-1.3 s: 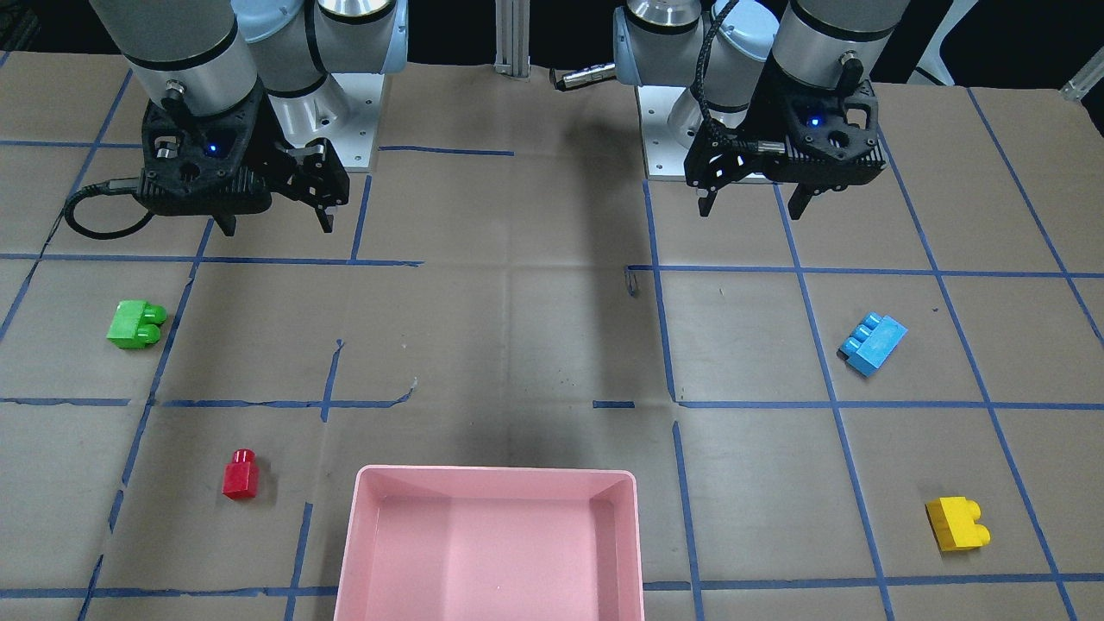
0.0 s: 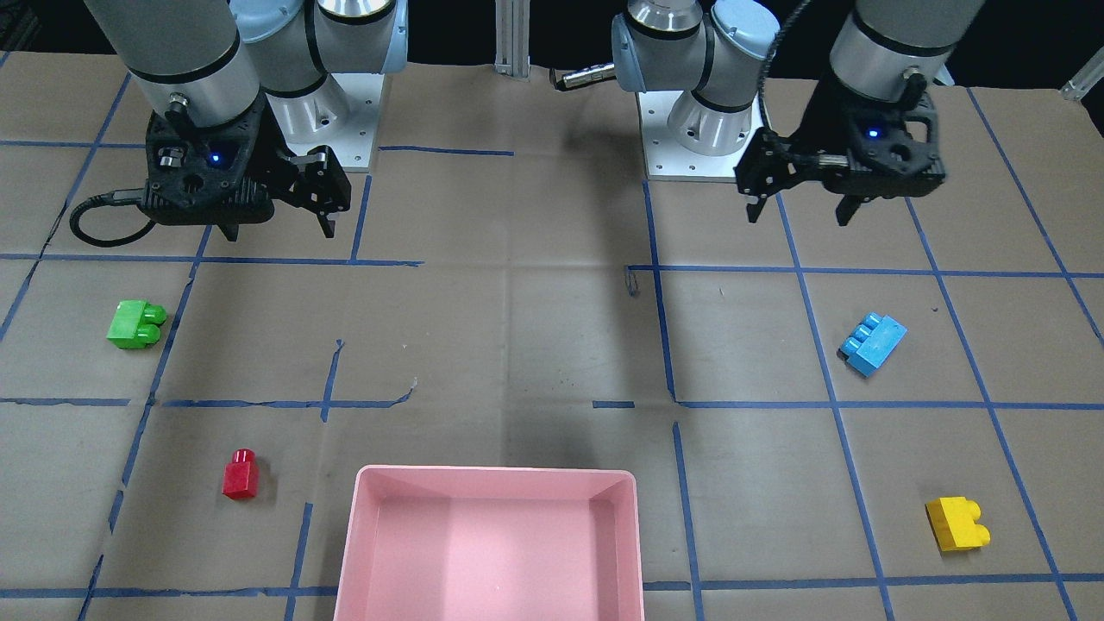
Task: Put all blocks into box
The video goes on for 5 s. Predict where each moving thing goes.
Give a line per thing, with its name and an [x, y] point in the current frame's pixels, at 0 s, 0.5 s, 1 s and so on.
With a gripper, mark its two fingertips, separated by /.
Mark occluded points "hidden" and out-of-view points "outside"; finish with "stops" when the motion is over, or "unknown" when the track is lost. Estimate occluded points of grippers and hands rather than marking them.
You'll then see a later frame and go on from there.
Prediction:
green block: [136, 324] [136, 324] [136, 324] [136, 324] [136, 324] [136, 324] [136, 324] [136, 324] [136, 324] [128, 358] [120, 395]
blue block: [873, 342] [873, 342] [873, 342] [873, 342] [873, 342] [873, 342] [873, 342] [873, 342] [873, 342] [904, 344] [937, 346]
robot's left gripper: [838, 215]/[756, 213] [1001, 220]/[922, 216] [1047, 233]/[974, 209] [1008, 271]/[945, 223] [959, 314]/[903, 269] [913, 359]/[863, 319] [887, 361]/[840, 324] [884, 354]/[841, 320] [886, 354]/[845, 324] [884, 355]/[844, 325] [889, 355]/[858, 332]
robot's right gripper: [329, 232]/[241, 234] [321, 238]/[235, 242] [165, 255]/[72, 266] [88, 289]/[4, 292] [124, 308]/[53, 306] [155, 318]/[89, 318] [156, 333]/[92, 332] [160, 338]/[98, 337] [168, 333]/[114, 333] [148, 333]/[106, 334] [63, 335]/[6, 339]

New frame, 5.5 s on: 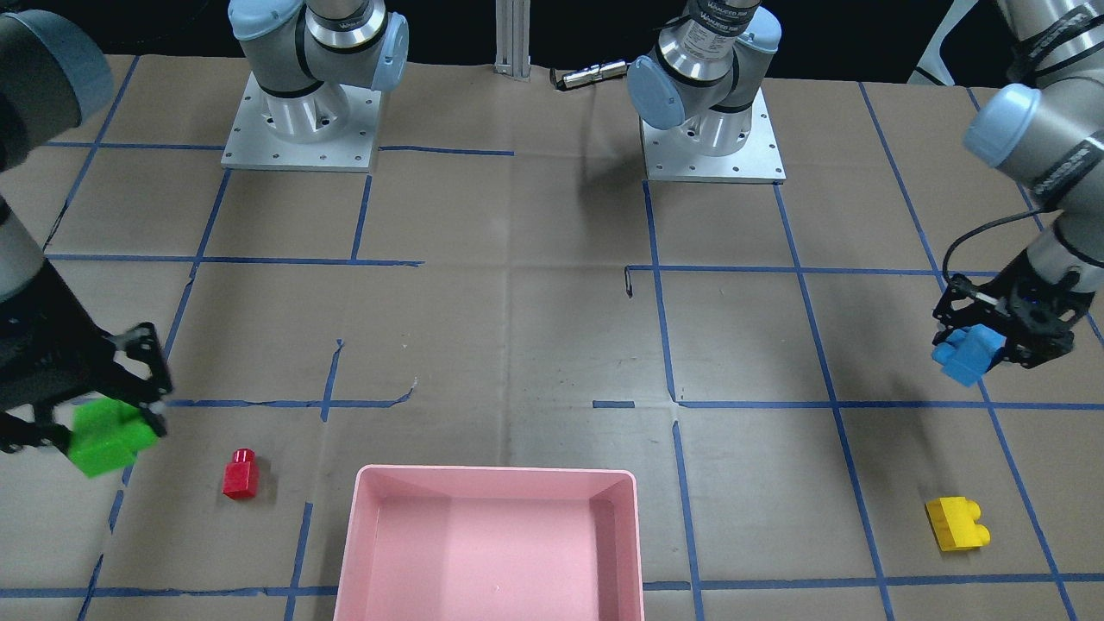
green block: [110, 435] [236, 487] [361, 539] [487, 590] [489, 589] [486, 588] stops
blue block: [973, 348] [908, 387] [843, 425] [778, 463] [635, 482] [578, 499] [573, 517] [568, 535] stops
red block: [240, 474] [240, 474] [240, 474] [240, 474] [240, 474] [240, 474] [240, 474] [240, 474] [241, 474] [243, 473] [263, 479]
robot's left gripper: [982, 361]/[940, 337] [1046, 372]/[993, 354] [970, 430]/[916, 423] [805, 468]/[750, 470] [668, 476]/[614, 483] [550, 534]/[496, 543] [531, 570]/[475, 579] [578, 539]/[489, 553] [784, 475]/[688, 483] [962, 439]/[872, 439] [1100, 463]/[1019, 465]
robot's right gripper: [160, 432]/[90, 458] [425, 551]/[369, 586] [526, 570]/[469, 606] [500, 562]/[418, 612] [297, 546]/[198, 582] [240, 516]/[148, 538] [244, 477]/[167, 487] [263, 466]/[192, 470] [272, 474]/[202, 478] [270, 481]/[222, 484] [260, 477]/[233, 480]

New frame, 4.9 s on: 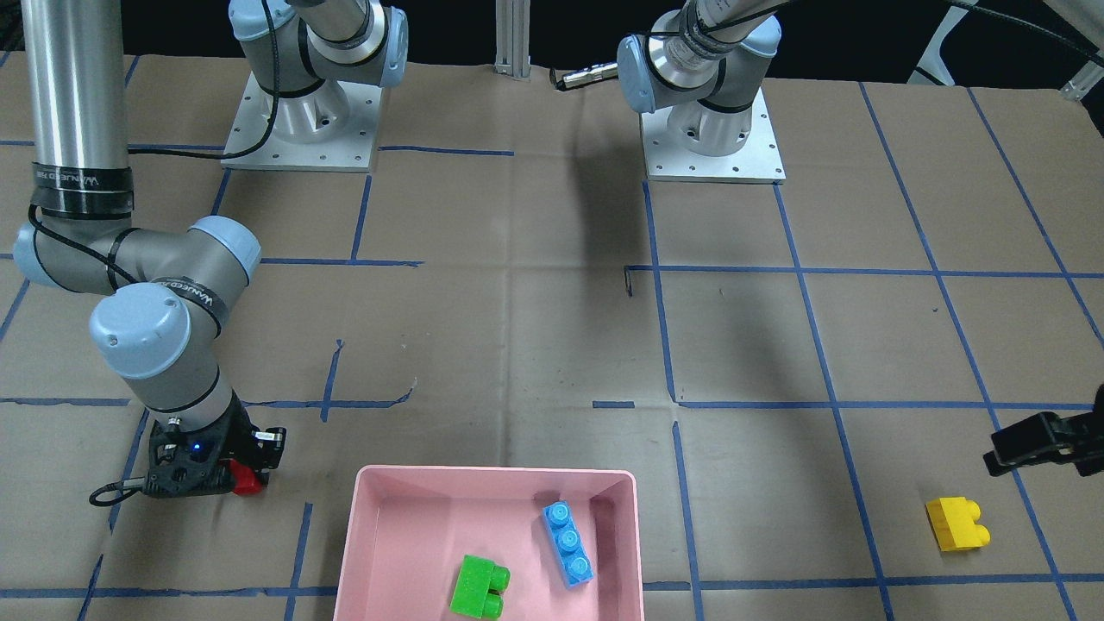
red block: [245, 473] [318, 499] [391, 525] [442, 543] hidden hidden hidden hidden hidden hidden hidden
yellow block: [957, 523] [957, 523] [957, 523] [957, 523] [957, 523] [957, 523] [971, 525] [968, 520] [953, 510] [780, 531] [595, 555]
robot's left gripper: [1075, 456]/[991, 457] [1102, 491]/[1028, 495] [1048, 518]/[983, 522] [1004, 508]/[945, 512] [985, 507]/[931, 510] [983, 514]/[941, 515] [987, 517]/[948, 517] [1050, 501]/[1003, 499] [993, 494]/[935, 488] [728, 483]/[670, 488] [613, 527]/[560, 533]
robot's right gripper: [264, 477]/[237, 479] [238, 481]/[207, 485] [348, 485]/[315, 491] [482, 555]/[452, 562] [504, 585]/[449, 601] [499, 570]/[412, 594] [383, 443]/[280, 459] [316, 247]/[203, 256] [314, 199]/[211, 205] [335, 167]/[247, 170] [324, 169]/[237, 171]

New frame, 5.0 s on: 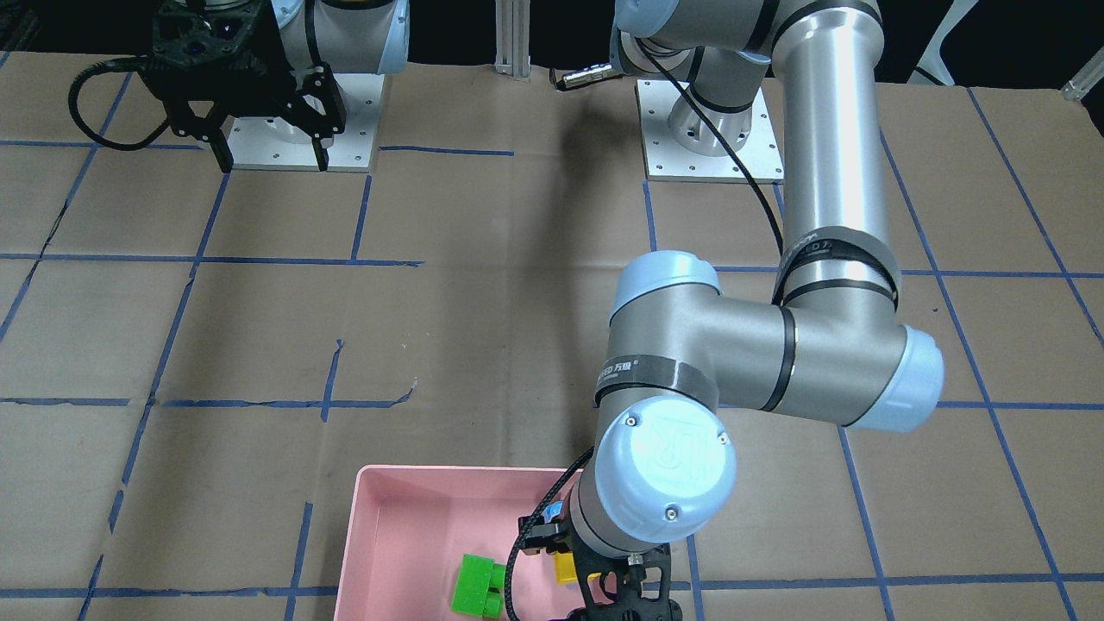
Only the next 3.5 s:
yellow block: [580, 557] [566, 576] [553, 595] stops
robot's left gripper: [610, 532]/[557, 538] [594, 563]/[521, 569] [665, 494]/[573, 496] [798, 350]/[702, 340] [822, 249]/[733, 236] [800, 245]/[713, 233] [804, 248]/[715, 236] [813, 242]/[723, 230]
robot's right gripper: [322, 169]/[234, 171] [310, 169]/[217, 171] [309, 172]/[216, 173] [305, 179]/[210, 181] stops

